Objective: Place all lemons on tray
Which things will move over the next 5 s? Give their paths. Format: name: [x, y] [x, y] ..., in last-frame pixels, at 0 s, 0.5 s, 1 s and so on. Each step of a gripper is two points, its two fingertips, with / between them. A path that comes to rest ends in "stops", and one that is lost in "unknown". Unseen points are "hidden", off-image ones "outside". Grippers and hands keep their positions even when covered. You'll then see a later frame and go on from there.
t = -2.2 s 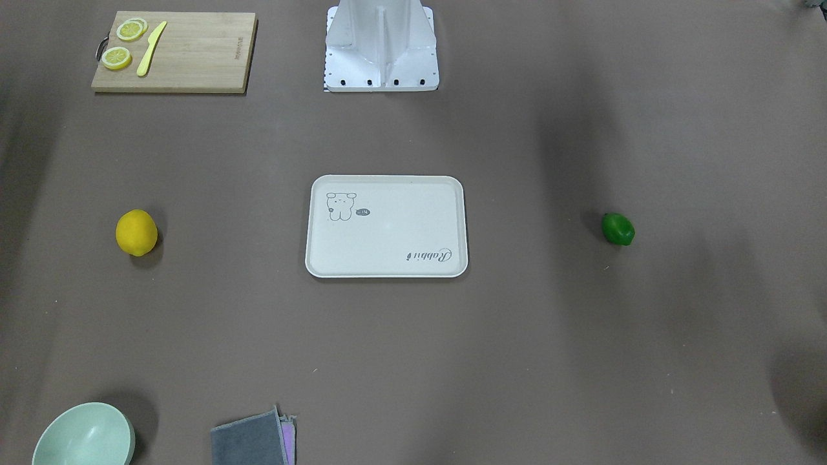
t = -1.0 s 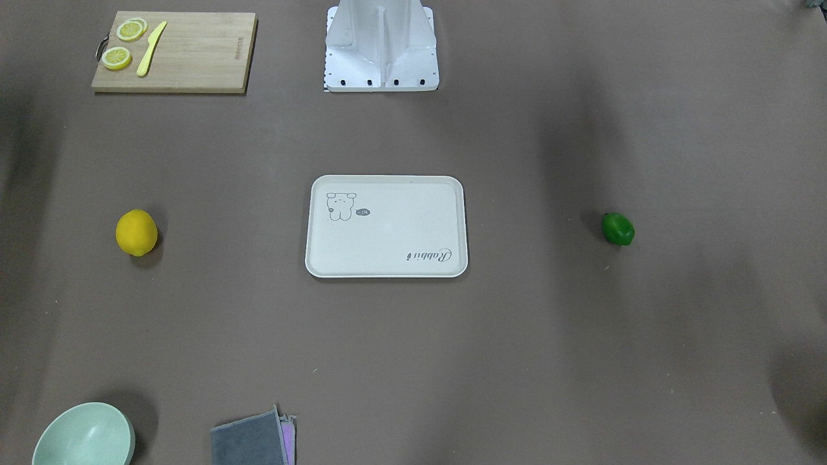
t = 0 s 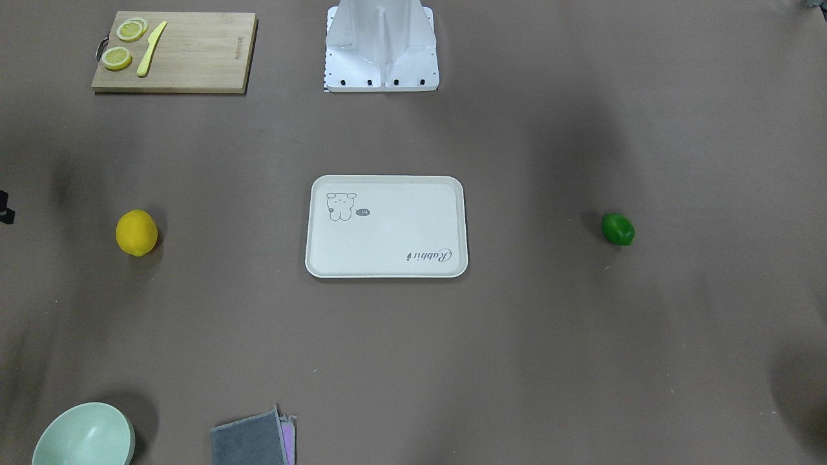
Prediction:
yellow lemon: [137, 232] [137, 232] [137, 232] [137, 232] [137, 232] [137, 232] [162, 227] [196, 219] [237, 211] [296, 201] [311, 211]
robot's left gripper: outside/[819, 158] [785, 169]/[738, 177] [707, 176]/[660, 185] [664, 179]/[616, 187] [669, 193]/[625, 198] [660, 203]/[618, 208] [643, 209]/[604, 215] [637, 212]/[602, 218] [624, 217]/[608, 219] [622, 213]/[605, 215] [641, 200]/[623, 202]
robot's right gripper: [38, 223]/outside [93, 235]/[37, 248] [132, 234]/[80, 249] [149, 230]/[100, 245] [155, 230]/[107, 244] [158, 230]/[118, 242] [157, 230]/[124, 241] [189, 217]/[156, 233] [263, 195]/[237, 219] [313, 191]/[294, 218] [333, 208]/[317, 236]

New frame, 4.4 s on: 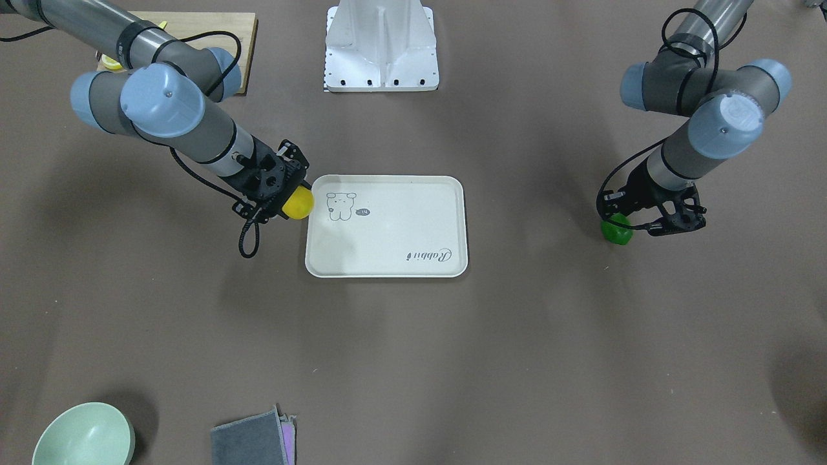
yellow lemon: [295, 200] [309, 210] [324, 219] [339, 228] stops
green lime: [616, 227] [618, 217] [619, 206] [620, 196] [533, 196] [441, 196] [435, 211] [429, 225] stops
robot's left gripper: [621, 213]/[604, 216] [639, 202]/[622, 204] [648, 186]/[629, 188] [627, 175]/[605, 178] [523, 172]/[502, 178] [445, 178]/[426, 184] [430, 198]/[412, 204] [429, 211]/[412, 217] [433, 210]/[407, 218] [486, 212]/[440, 225] [591, 214]/[544, 223]
robot's right gripper: [308, 189]/[288, 216] [331, 207]/[315, 235] [341, 209]/[324, 240] [315, 221]/[287, 263] [228, 240]/[188, 280] [124, 206]/[76, 237] [15, 195]/outside outside outside outside outside

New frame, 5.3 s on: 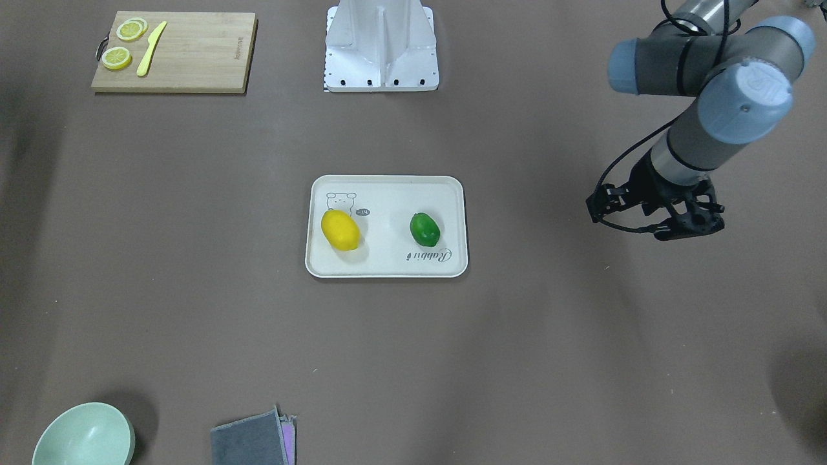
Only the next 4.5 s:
robot's left gripper: [644, 212]/[597, 218] [734, 203]/[686, 204] [802, 171]/[758, 172] outside/[825, 137] outside outside outside outside stops

